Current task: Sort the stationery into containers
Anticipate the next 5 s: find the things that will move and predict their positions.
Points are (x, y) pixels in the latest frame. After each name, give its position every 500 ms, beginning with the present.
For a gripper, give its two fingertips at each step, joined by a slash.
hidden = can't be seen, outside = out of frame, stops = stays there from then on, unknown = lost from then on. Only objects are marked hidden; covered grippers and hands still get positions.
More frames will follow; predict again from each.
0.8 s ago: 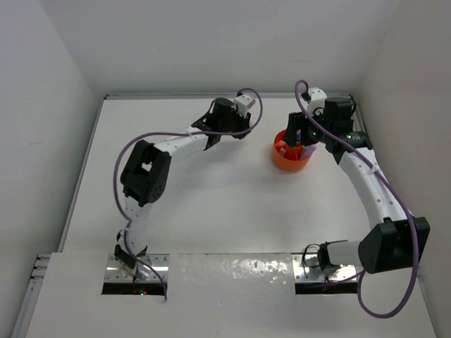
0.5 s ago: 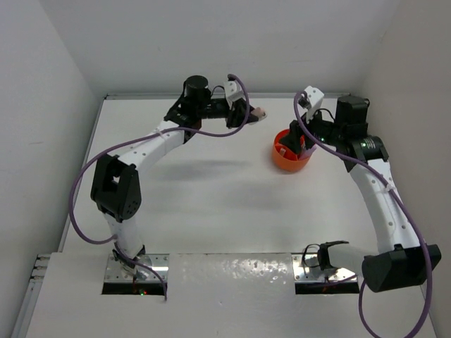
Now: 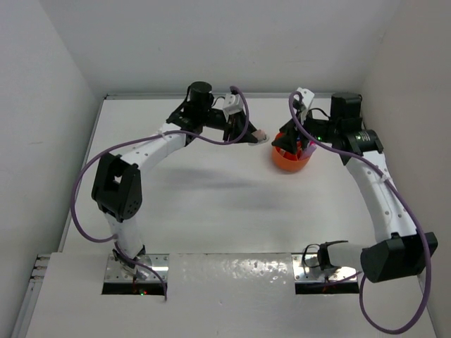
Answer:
small pink and white eraser: (259, 137) (259, 138) (259, 137) (261, 136) (271, 131) (294, 114) (306, 116) (302, 123) (300, 130) hidden hidden
robot's left gripper: (258, 135)/(257, 140) (261, 138)/(260, 143) (262, 137)/(260, 142) (263, 134)/(261, 141) (261, 112)/(261, 135) (239, 100)/(249, 118) (226, 97)/(239, 114) (225, 101)/(240, 115) (221, 100)/(236, 113) (218, 99)/(233, 111) (218, 98)/(233, 111)
robot's right gripper: (272, 142)/(279, 130) (265, 145)/(269, 135) (261, 144)/(264, 137) (263, 142)/(265, 136) (273, 139)/(276, 133) (298, 117)/(303, 113) (311, 119)/(317, 116) (307, 126)/(312, 123) (303, 135)/(308, 131) (303, 136)/(309, 131) (301, 135)/(310, 128)

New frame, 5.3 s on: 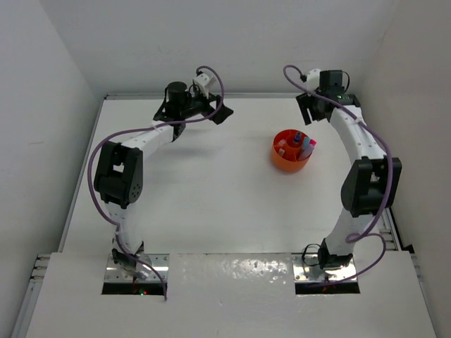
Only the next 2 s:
robot's left gripper: (218, 98)/(234, 111) (184, 105)/(209, 114) (160, 143)/(187, 147) (160, 150)/(186, 153) (160, 147)/(187, 150)
robot's right gripper: (308, 119)/(325, 111) (344, 160)/(368, 176) (354, 188)/(373, 212) (355, 194)/(374, 219) (358, 194)/(378, 220)

